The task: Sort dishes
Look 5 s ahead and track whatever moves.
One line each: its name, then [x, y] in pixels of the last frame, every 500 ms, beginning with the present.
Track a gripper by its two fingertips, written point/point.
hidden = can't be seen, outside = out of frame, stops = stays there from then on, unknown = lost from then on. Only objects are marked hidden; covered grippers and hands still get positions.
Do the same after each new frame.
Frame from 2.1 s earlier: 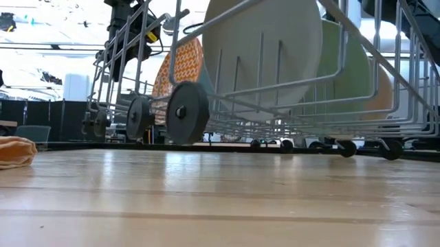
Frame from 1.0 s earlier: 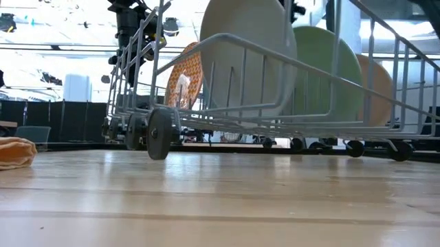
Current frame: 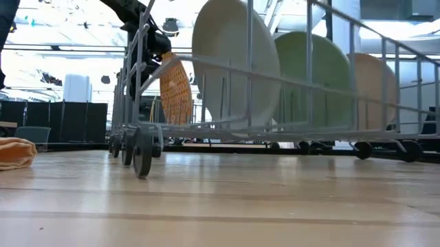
grey wire dish rack: [279, 82] [278, 82] [278, 82] [278, 82] [278, 82] [278, 82] [279, 86] [280, 91] [279, 94] stops
large cream plate: [236, 67] [234, 67] [234, 67] [234, 67] [234, 67] [234, 67] [226, 73] [214, 82] [210, 84] stops
green plate: [313, 84] [311, 85] [311, 85] [311, 85] [311, 85] [311, 85] [303, 88] [291, 92] [286, 93] stops
peach plate: [364, 94] [365, 96] [365, 96] [365, 96] [365, 96] [365, 96] [362, 96] [358, 97] [354, 97] stops
orange patterned plate: [176, 91] [173, 93] [173, 94] [173, 94] [173, 94] [173, 94] [178, 97] [186, 101] stops
left gripper: [131, 101]/[136, 100] [130, 102]/[136, 101] [133, 70]/[144, 70] outside outside outside outside [122, 61]/[128, 59] [119, 49]/[125, 48] [122, 30]/[128, 29] outside

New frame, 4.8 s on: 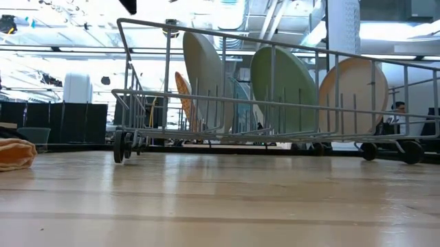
left gripper: [131, 14]/[135, 13] outside outside [143, 17]/[140, 19] [134, 28]/[132, 31] [121, 38]/[119, 42] [109, 43]/[107, 47] [107, 45]/[105, 48] [109, 45]/[107, 49] [111, 48]/[109, 52] [113, 52]/[112, 56]
right gripper: outside outside outside outside outside outside outside outside [395, 12]/[395, 17] [387, 17]/[386, 22] [378, 22]/[378, 27]

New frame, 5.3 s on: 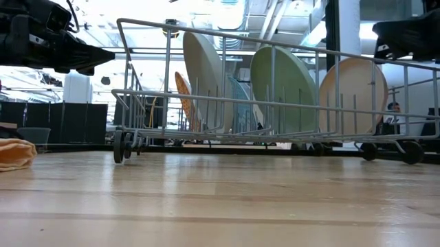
peach plate: [353, 97] [344, 97] stops
left gripper: [115, 54]/[114, 58] [114, 53]/[113, 58] [114, 53]/[113, 58] [113, 52]/[113, 57] [113, 52]/[112, 57] [112, 52]/[112, 57] [112, 51]/[111, 56] [107, 47]/[107, 52] stops
right gripper: [373, 25]/[373, 30] [360, 44]/[360, 49] stops

